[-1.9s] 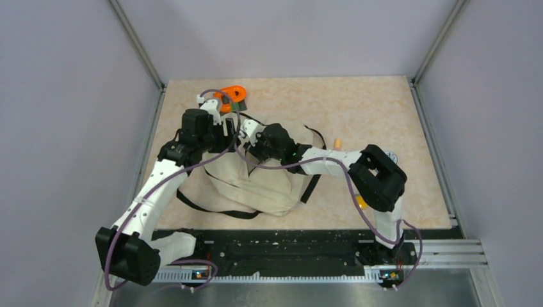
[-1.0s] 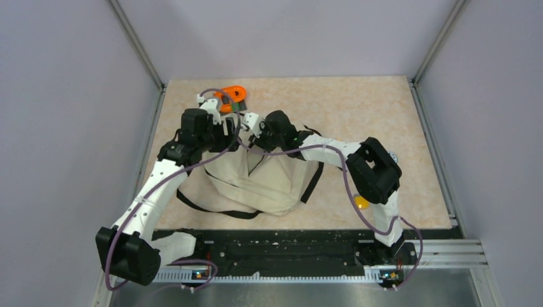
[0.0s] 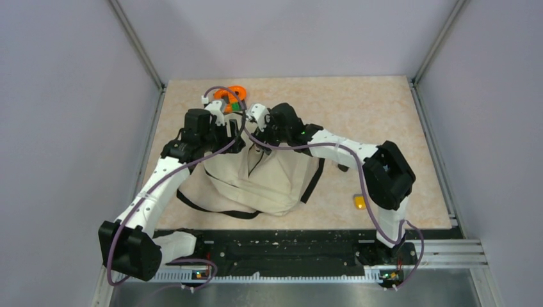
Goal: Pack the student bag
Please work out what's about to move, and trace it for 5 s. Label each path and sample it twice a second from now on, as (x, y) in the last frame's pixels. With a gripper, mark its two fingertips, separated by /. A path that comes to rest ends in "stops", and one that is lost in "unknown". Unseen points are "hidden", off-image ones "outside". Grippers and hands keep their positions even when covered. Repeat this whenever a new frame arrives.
robot's right gripper: (256, 146)/(266, 130) (253, 148)/(259, 137) (250, 146)/(254, 139) (250, 146)/(254, 139) (263, 146)/(267, 139) (261, 147)/(271, 135) (261, 146)/(275, 134) (268, 147)/(284, 136) (262, 147)/(280, 134) (323, 140)/(346, 140) (347, 157)/(364, 162)

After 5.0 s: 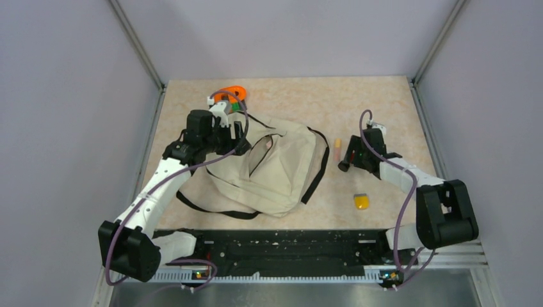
red and black stamp: (347, 162) (346, 163) (344, 159) (334, 145) (284, 137) hidden hidden hidden hidden (263, 161) (264, 162)
robot's left gripper: (233, 144)/(250, 146) (233, 145)/(250, 146) (233, 145)/(251, 146) (234, 145)/(251, 146) (234, 144)/(251, 146) (231, 141)/(248, 143) (231, 142)/(248, 143) (232, 141)/(249, 143) (232, 143)/(249, 145) (237, 146)/(253, 145) (245, 156)/(259, 154)
robot's right gripper: (347, 158)/(363, 163) (343, 157)/(353, 160) (341, 156)/(349, 158) (337, 135)/(345, 136) (271, 132)/(279, 128) (247, 146)/(254, 140) (249, 144)/(256, 138) (256, 155)/(261, 148) (261, 165)/(268, 155) (263, 159)/(277, 145) (278, 158)/(292, 152)

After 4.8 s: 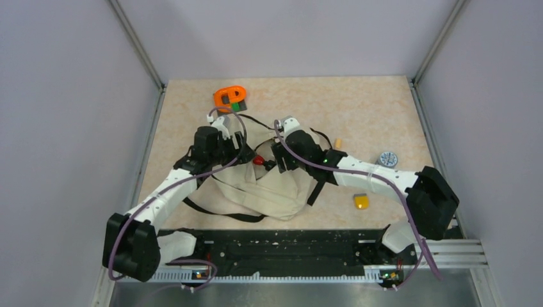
cream backpack with black straps: (258, 171) (258, 171) (266, 174) stops
robot's left gripper: (241, 157)/(256, 154) (254, 152)/(255, 152) (251, 165)/(251, 165) (254, 170)/(254, 170) (254, 170)/(254, 170) (254, 170)/(254, 170) (255, 169)/(255, 169) (254, 170)/(254, 170) (253, 173)/(253, 173) stops
robot's right gripper: (276, 160)/(291, 152) (285, 155)/(288, 154) (282, 142)/(282, 142) (269, 145)/(281, 134) (270, 164)/(284, 155) (282, 173)/(285, 171) (286, 165)/(286, 165) (278, 167)/(290, 164) (307, 163)/(330, 160) (332, 161)/(347, 162) (330, 156)/(341, 157)

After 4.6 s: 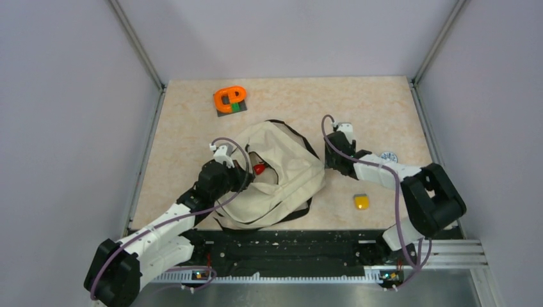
pink highlighter with orange cap: hidden hidden hidden (333, 142) (275, 175) (261, 177) hidden hidden hidden hidden hidden
robot's right gripper: (331, 160)/(345, 160) (331, 156)/(341, 157) (335, 156)/(337, 156) (332, 152)/(333, 152) (280, 186)/(282, 185) (264, 188)/(266, 188) (265, 172)/(267, 172) (269, 166)/(271, 166) (267, 169)/(276, 167) (256, 175)/(270, 170) (257, 178)/(264, 174)

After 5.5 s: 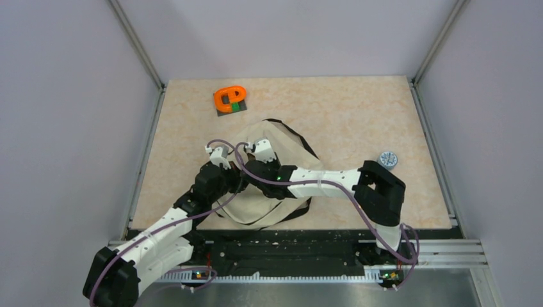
robot's right gripper: (269, 171)/(276, 168) (264, 175)/(272, 170) (302, 167)/(316, 163) (345, 181)/(369, 188) (352, 188)/(374, 200) (344, 193)/(365, 202) (340, 191)/(359, 198) (349, 193)/(359, 197) (326, 181)/(336, 182) (263, 182)/(272, 177) (256, 181)/(265, 178)

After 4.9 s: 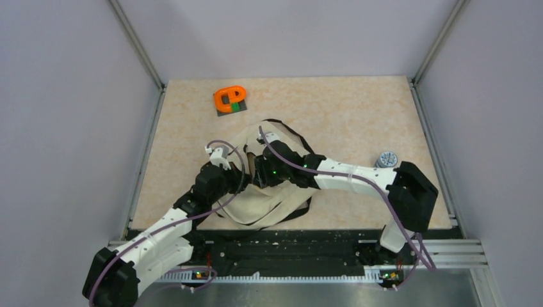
blue and white round jar: (386, 162) (386, 162) (386, 162) (386, 162) (386, 162) (386, 162) (386, 162) (386, 162) (385, 163) (379, 162) (348, 155)
robot's left gripper: (251, 176)/(251, 176) (250, 177)/(250, 177) (250, 177)/(250, 177) (250, 177)/(250, 177) (250, 177)/(250, 177) (250, 176)/(250, 176) (250, 176)/(250, 176) (250, 176)/(250, 176) (250, 176)/(250, 176) (255, 176)/(255, 176) (266, 174)/(266, 174)
robot's right gripper: (255, 181)/(264, 178) (254, 173)/(263, 170) (257, 163)/(266, 160) (255, 163)/(267, 159) (253, 167)/(266, 161) (296, 162)/(319, 155) (370, 150)/(396, 160) (380, 154)/(405, 165) (375, 159)/(395, 168) (375, 160)/(390, 167) (345, 152)/(362, 154)

